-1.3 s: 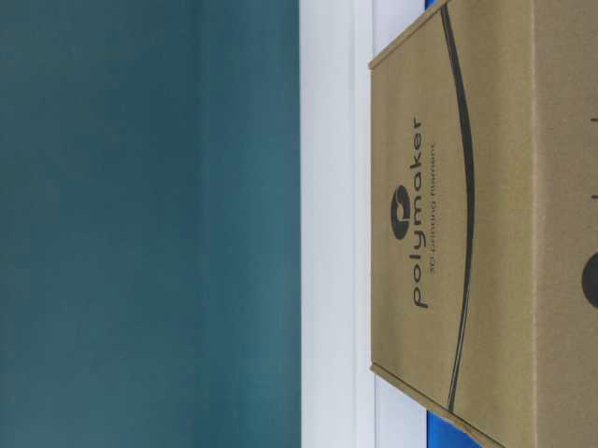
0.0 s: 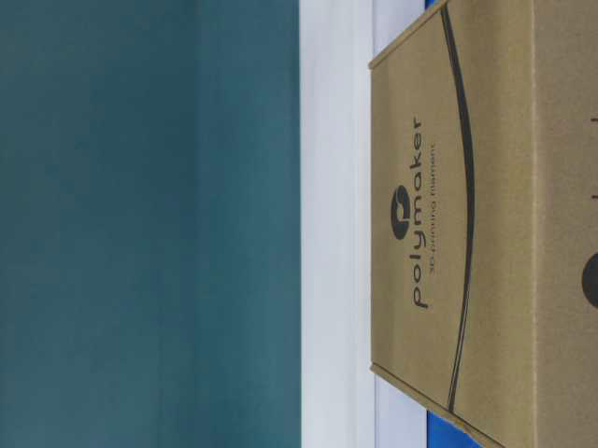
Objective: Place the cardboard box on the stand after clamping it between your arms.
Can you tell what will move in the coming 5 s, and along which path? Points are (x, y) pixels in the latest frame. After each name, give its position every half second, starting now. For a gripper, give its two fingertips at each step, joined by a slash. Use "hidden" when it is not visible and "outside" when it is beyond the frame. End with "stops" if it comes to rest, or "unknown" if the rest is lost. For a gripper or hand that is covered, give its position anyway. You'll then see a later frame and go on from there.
brown Polymaker cardboard box: (509, 220) (509, 220) (503, 220) (473, 218) (443, 216) (390, 215) (349, 219) (309, 223) (274, 226) (267, 225) (260, 224)
left gripper: outside outside (473, 424)/(476, 432) (433, 418)/(435, 428) (392, 411)/(395, 423) (329, 404)/(332, 418) (291, 399)/(294, 412) (253, 394)/(257, 406) (224, 389)/(227, 400) (230, 380)/(233, 391) (237, 371)/(239, 382)
right gripper: outside outside outside outside outside (348, 33)/(353, 19) (320, 45)/(326, 31) (293, 57)/(299, 43) (271, 69)/(276, 54) (269, 78)/(275, 63) (267, 87)/(273, 72)

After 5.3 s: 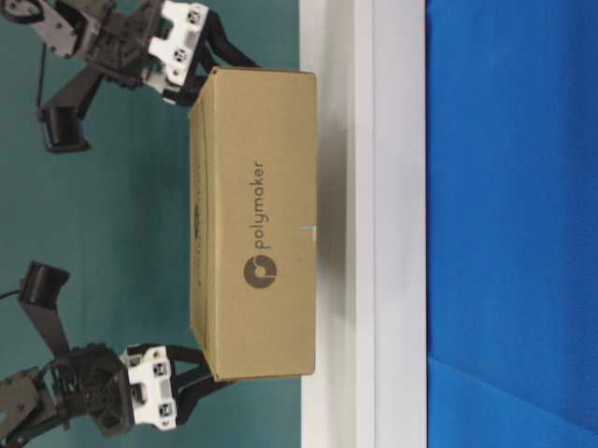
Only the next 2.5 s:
brown Polymaker cardboard box: (255, 224) (267, 220) (281, 218) (293, 220) (291, 225) (296, 238)
left gripper: (241, 366)/(243, 376) (259, 358)/(261, 368) (276, 352)/(279, 362) (282, 348)/(286, 358) (280, 349)/(283, 357) (279, 363)/(282, 370)
right gripper: (266, 92)/(272, 77) (273, 97)/(279, 82) (285, 100)/(291, 85) (301, 99)/(306, 85) (297, 93)/(304, 79) (295, 85)/(305, 71)

